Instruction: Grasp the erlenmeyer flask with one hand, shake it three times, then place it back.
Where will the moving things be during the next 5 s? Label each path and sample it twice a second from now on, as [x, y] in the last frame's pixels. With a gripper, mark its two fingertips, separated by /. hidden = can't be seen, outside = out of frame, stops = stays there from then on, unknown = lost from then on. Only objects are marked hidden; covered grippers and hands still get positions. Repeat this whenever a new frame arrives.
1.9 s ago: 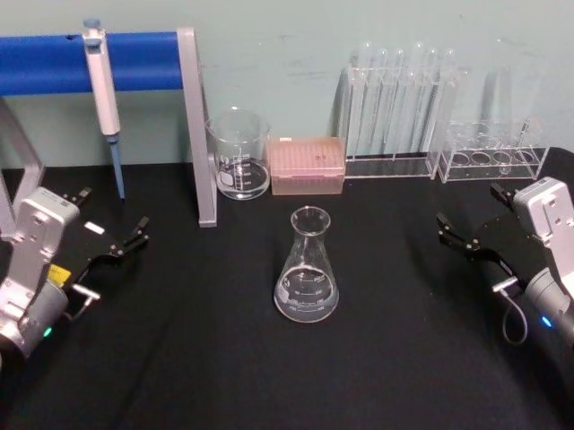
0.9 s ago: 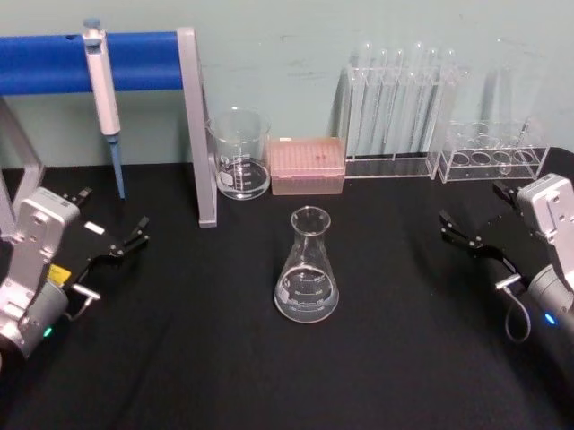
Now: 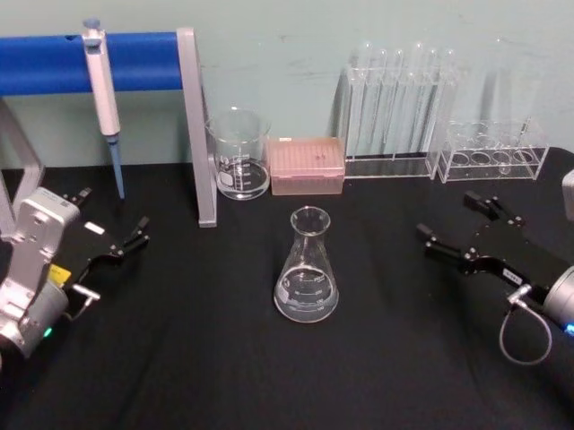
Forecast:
robot's right gripper: [424, 231]/[469, 200] [381, 253]/[418, 213] [349, 265]/[380, 221] [327, 269]/[355, 225] [312, 260]/[340, 219] [301, 257]/[330, 218] [297, 256]/[325, 217] [294, 257]/[322, 218] stops

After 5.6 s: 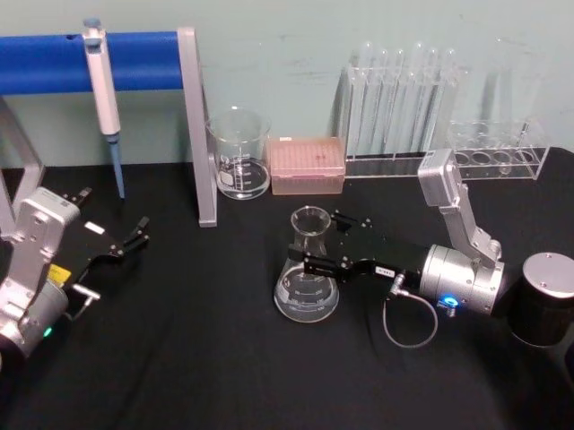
glass erlenmeyer flask: [307, 271] [307, 270] [309, 268] [325, 231] [338, 192] [334, 182] [317, 181] [254, 211] [255, 208] [342, 161] [399, 148]
robot's right gripper: [294, 250]/[315, 219] [299, 243]/[311, 225] [299, 243]/[311, 226] [315, 205]/[330, 189] [359, 140]/[379, 128] [367, 129]/[389, 118] [305, 150]/[324, 133] [242, 184]/[257, 161] [245, 179]/[261, 156] [335, 131]/[356, 114] [426, 113]/[451, 100]

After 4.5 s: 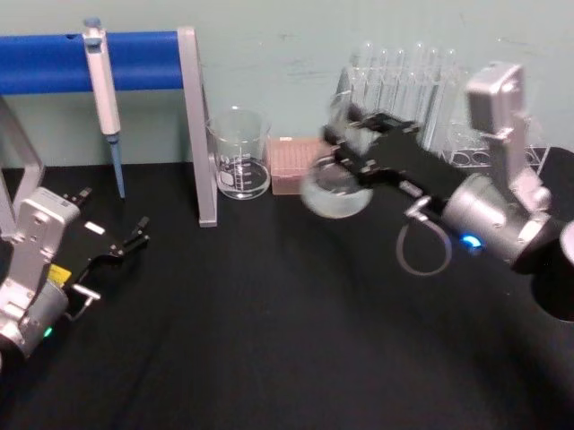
glass erlenmeyer flask: [342, 161] [399, 148] [388, 155] [291, 189] [265, 209] [344, 175] [401, 156] [359, 168] [332, 182] [315, 196] [306, 217]
robot's right gripper: [335, 131]/[356, 114] [426, 113]/[451, 100] [385, 124]/[408, 110] [282, 162]/[300, 141] [257, 181]/[272, 158] [334, 144]/[354, 126] [417, 120]/[440, 107] [369, 133]/[389, 118] [307, 155]/[324, 137] [300, 163]/[316, 145] [297, 187]/[312, 168]

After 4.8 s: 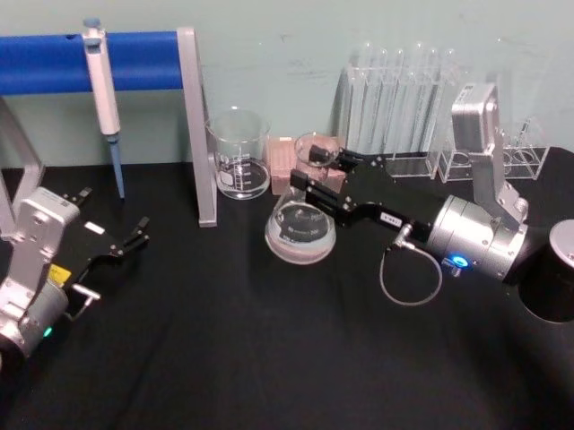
glass erlenmeyer flask: [305, 205] [307, 236] [308, 259] [308, 269] [309, 276] [310, 280] stops
robot's right gripper: [298, 176]/[314, 158] [298, 210]/[311, 191] [297, 236]/[309, 217] [299, 247]/[311, 227] [300, 249]/[311, 230] [301, 254]/[312, 235] [302, 257]/[313, 238] [302, 258]/[313, 239] [302, 258]/[313, 239] [299, 266]/[317, 236] [297, 271]/[321, 230]

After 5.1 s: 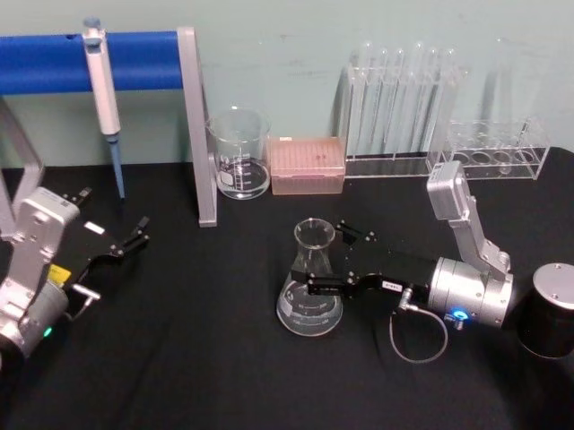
robot's right gripper: [297, 271]/[321, 230] [297, 271]/[321, 230] [312, 278]/[336, 237] [362, 275]/[389, 238] [383, 211]/[423, 187] [398, 185]/[445, 170] [397, 208]/[444, 194] [395, 213]/[442, 199] stops

